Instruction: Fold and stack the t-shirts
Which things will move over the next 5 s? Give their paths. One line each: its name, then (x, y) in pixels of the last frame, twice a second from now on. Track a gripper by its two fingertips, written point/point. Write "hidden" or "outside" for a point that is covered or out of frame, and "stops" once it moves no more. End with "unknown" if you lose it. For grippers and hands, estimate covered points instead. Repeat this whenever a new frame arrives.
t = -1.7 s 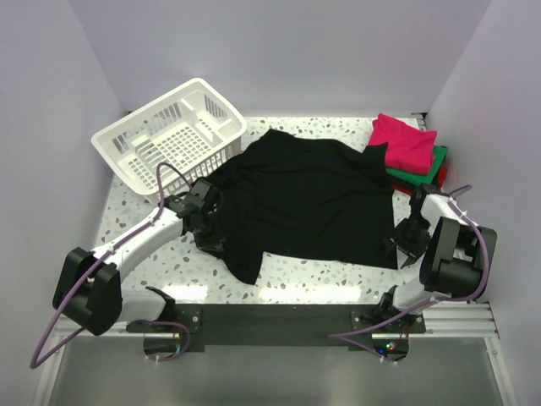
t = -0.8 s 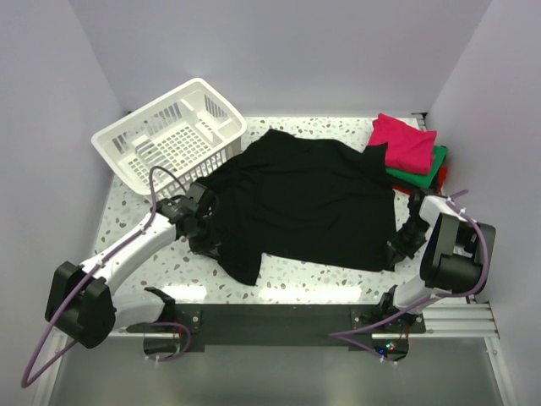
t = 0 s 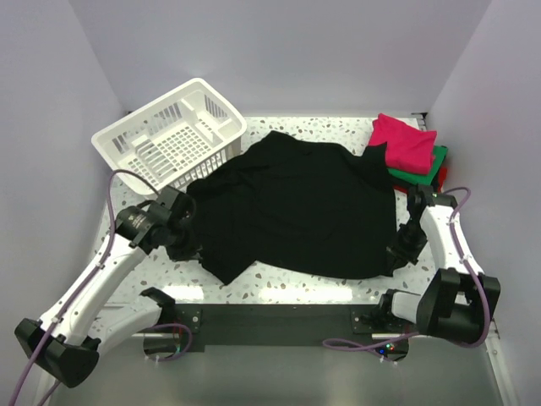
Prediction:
black t-shirt: (293, 208) (296, 209) (295, 209) (293, 199) (292, 192) (293, 190) (293, 189) (293, 189) (293, 189) (293, 189) (299, 195)
robot's left gripper: (201, 257)/(201, 257) (210, 259)/(210, 259) (221, 235)/(221, 235) (225, 196)/(225, 196) (214, 181)/(214, 181) (214, 175)/(214, 175) (217, 170)/(217, 170) (215, 148)/(234, 144) (216, 193)/(234, 190) (213, 215)/(231, 211) (206, 222)/(224, 219)
robot's right gripper: (389, 270)/(389, 270) (390, 269)/(390, 269) (381, 264)/(381, 264) (384, 230)/(384, 230) (386, 217)/(386, 217) (389, 215)/(389, 215) (390, 210)/(390, 210) (386, 182)/(400, 193) (367, 207)/(381, 218) (362, 218)/(376, 228) (369, 226)/(385, 234)

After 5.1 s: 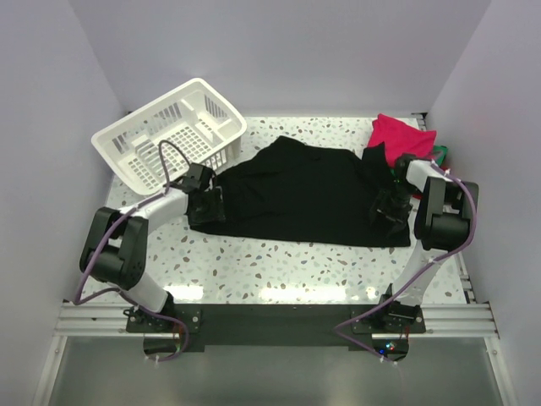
black t-shirt: (300, 195) (302, 195) (302, 195) (298, 211) (296, 221) stops
robot's left gripper: (204, 222)/(223, 220) (209, 199)/(227, 196) (225, 217)/(242, 214) (218, 241)/(233, 234) (204, 258)/(220, 249) (224, 249)/(238, 244) (226, 250)/(236, 247) (234, 247)/(235, 247) (244, 238)/(244, 238) (257, 223)/(257, 223) (266, 218)/(266, 218)
robot's right gripper: (371, 227)/(387, 235) (372, 214)/(389, 221) (354, 219)/(370, 226) (355, 238)/(370, 246) (357, 256)/(373, 264) (358, 237)/(374, 246) (357, 241)/(373, 249) stops

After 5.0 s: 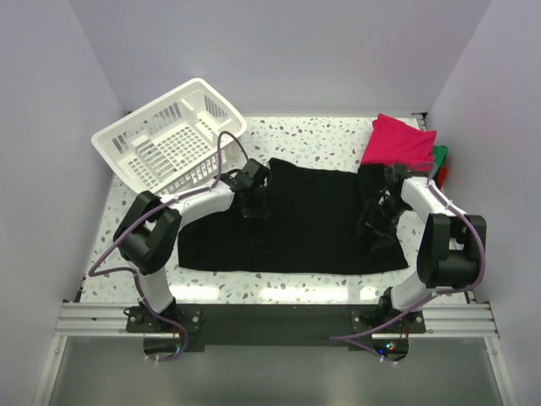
black t-shirt: (296, 221) (296, 221) (296, 221) (295, 223) (292, 228) (290, 239) (289, 244) stops
robot's left gripper: (266, 218)/(266, 218) (272, 211)/(273, 211) (270, 194)/(289, 196) (234, 225)/(257, 225) (223, 236)/(246, 233) (212, 257)/(236, 249) (225, 225)/(249, 219) (216, 241)/(240, 236) (214, 242)/(238, 236) (212, 244)/(237, 238) (214, 224)/(240, 221)
robot's right gripper: (355, 240)/(370, 249) (354, 238)/(370, 247) (355, 231)/(370, 240) (355, 217)/(371, 225) (353, 234)/(371, 242) (352, 255)/(373, 266) (358, 216)/(384, 228) (385, 198)/(403, 207) (390, 200)/(402, 206) (391, 197)/(400, 202) (394, 197)/(395, 197)

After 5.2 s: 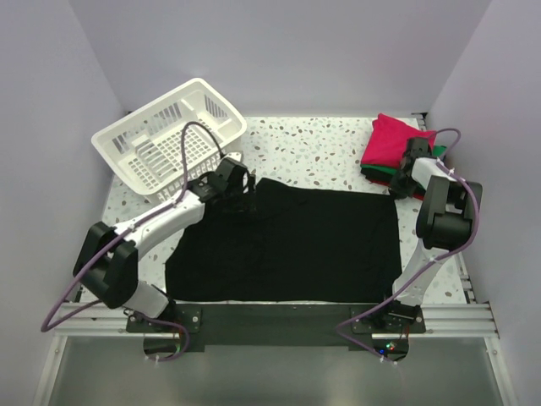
robot's left gripper: (227, 205)/(253, 205) (282, 187)/(303, 192) (296, 197)/(311, 200) (300, 197)/(308, 199) (301, 196)/(301, 196) (268, 175)/(268, 175) (296, 192)/(304, 193) (298, 193)/(308, 195) (299, 195)/(309, 197) (302, 196)/(303, 196) (301, 191)/(301, 191)

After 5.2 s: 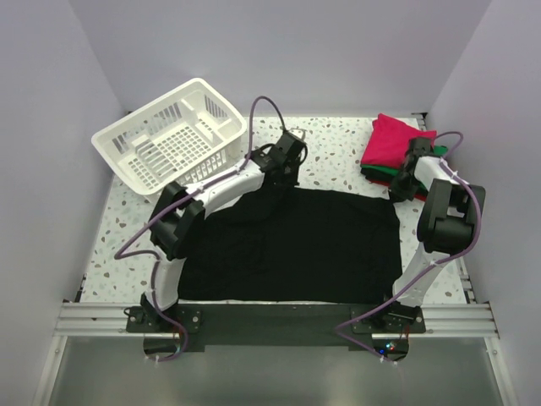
black t-shirt: (287, 244) (286, 242) (285, 247) (285, 253) (285, 259) (284, 260) (295, 256) (306, 251) (317, 246) stops
robot's left gripper: (292, 181)/(293, 181) (244, 166)/(244, 166) (213, 178)/(214, 178) (207, 200)/(207, 200) (206, 225)/(207, 225) (204, 232)/(226, 240) (200, 232)/(226, 235) (202, 222)/(228, 223) (221, 212)/(240, 212) (236, 204)/(246, 205) (239, 203)/(249, 203)
robot's right gripper: (392, 201)/(393, 201) (396, 194)/(397, 194) (402, 197)/(403, 197) (401, 229)/(402, 229) (402, 244)/(406, 246) (389, 233)/(405, 243) (355, 241)/(369, 249) (365, 235)/(378, 243) (391, 214)/(404, 221) (368, 212)/(382, 219) (363, 218)/(377, 225)

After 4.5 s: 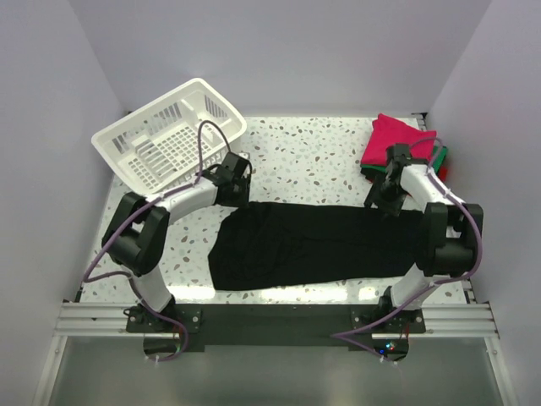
robot's left gripper: (236, 204)/(246, 205) (239, 202)/(249, 203) (241, 204)/(250, 205) (241, 207)/(248, 208) (238, 210)/(239, 210) (231, 205)/(231, 205) (225, 200)/(225, 200) (221, 198)/(221, 198) (216, 179)/(233, 181) (223, 215)/(241, 215) (220, 229)/(237, 230)
robot's right gripper: (368, 212)/(382, 219) (363, 218)/(377, 225) (363, 221)/(377, 228) (362, 224)/(377, 231) (362, 228)/(376, 234) (362, 228)/(377, 235) (362, 228)/(377, 235) (362, 228)/(377, 235) (361, 219)/(378, 226) (305, 242)/(321, 242) (277, 270)/(290, 269)

